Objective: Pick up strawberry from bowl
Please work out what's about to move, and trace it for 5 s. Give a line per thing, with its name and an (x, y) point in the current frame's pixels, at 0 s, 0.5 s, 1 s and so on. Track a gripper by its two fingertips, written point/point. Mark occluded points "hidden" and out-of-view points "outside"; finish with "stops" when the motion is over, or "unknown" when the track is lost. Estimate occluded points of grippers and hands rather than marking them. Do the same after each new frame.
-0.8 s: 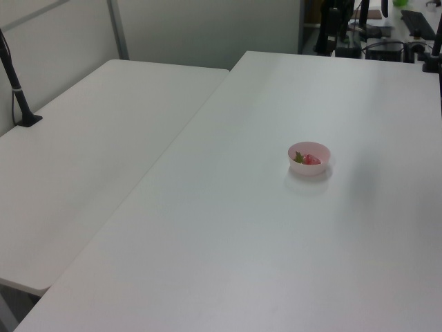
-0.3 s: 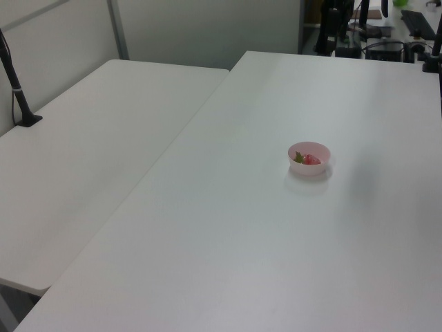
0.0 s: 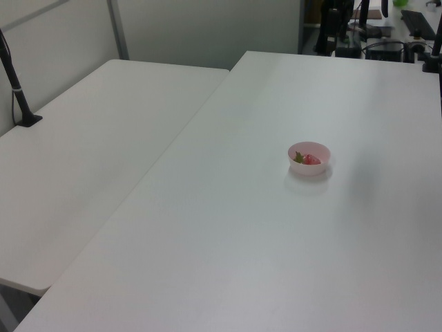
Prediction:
red strawberry with green leaves: (308, 160) (308, 160) (308, 160) (308, 160) (308, 160) (307, 162) (304, 151) (310, 123) (311, 116) (306, 129) (304, 135)
gripper: (341, 38)/(331, 50) (334, 50)/(337, 63) (322, 92)/(324, 107) (317, 136)/(315, 146) (312, 153)/(309, 164) (311, 161)/(309, 171) (306, 155)/(304, 163) (310, 122)/(309, 128) (314, 116)/(313, 122) (311, 124)/(308, 134) (325, 59)/(316, 71)

